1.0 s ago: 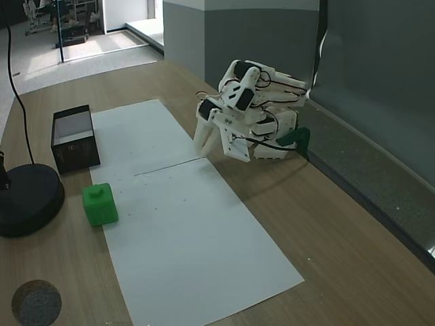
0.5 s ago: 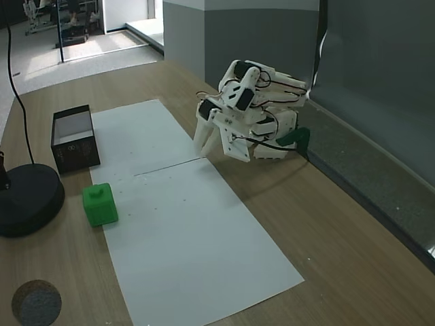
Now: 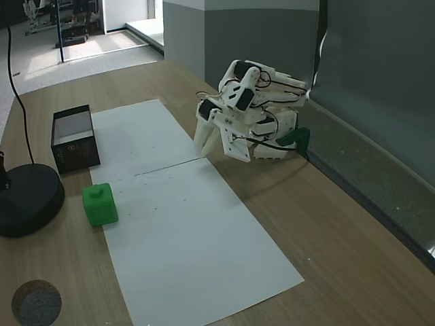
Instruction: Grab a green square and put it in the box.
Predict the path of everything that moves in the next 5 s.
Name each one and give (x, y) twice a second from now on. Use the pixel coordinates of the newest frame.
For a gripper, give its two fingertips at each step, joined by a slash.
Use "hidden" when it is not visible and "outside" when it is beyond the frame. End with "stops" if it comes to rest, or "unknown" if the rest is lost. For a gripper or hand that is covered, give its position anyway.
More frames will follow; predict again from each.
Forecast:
green cube: (100, 204) (100, 204) (100, 204) (100, 204) (100, 204) (100, 204) (100, 204) (106, 204) (102, 176) (67, 69) (77, 120)
gripper: (200, 157)/(200, 157) (171, 140)/(162, 132) (179, 121)/(148, 98) (145, 159)/(102, 159) (128, 173)/(85, 182) (122, 183)/(79, 192) (124, 193)/(83, 203) (121, 197)/(100, 202) (105, 175)/(87, 177) (77, 69)/(65, 60) (86, 116)/(72, 110)

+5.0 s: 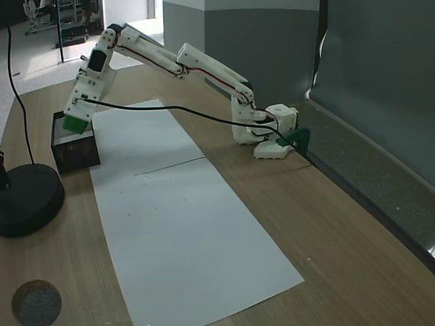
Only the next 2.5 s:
green cube: (77, 120) (76, 139) stops
gripper: (86, 116)/(72, 110) (88, 118)/(77, 114) (111, 27)/(111, 27) (193, 32)/(193, 32) (181, 75)/(181, 75) (166, 133)/(166, 133)

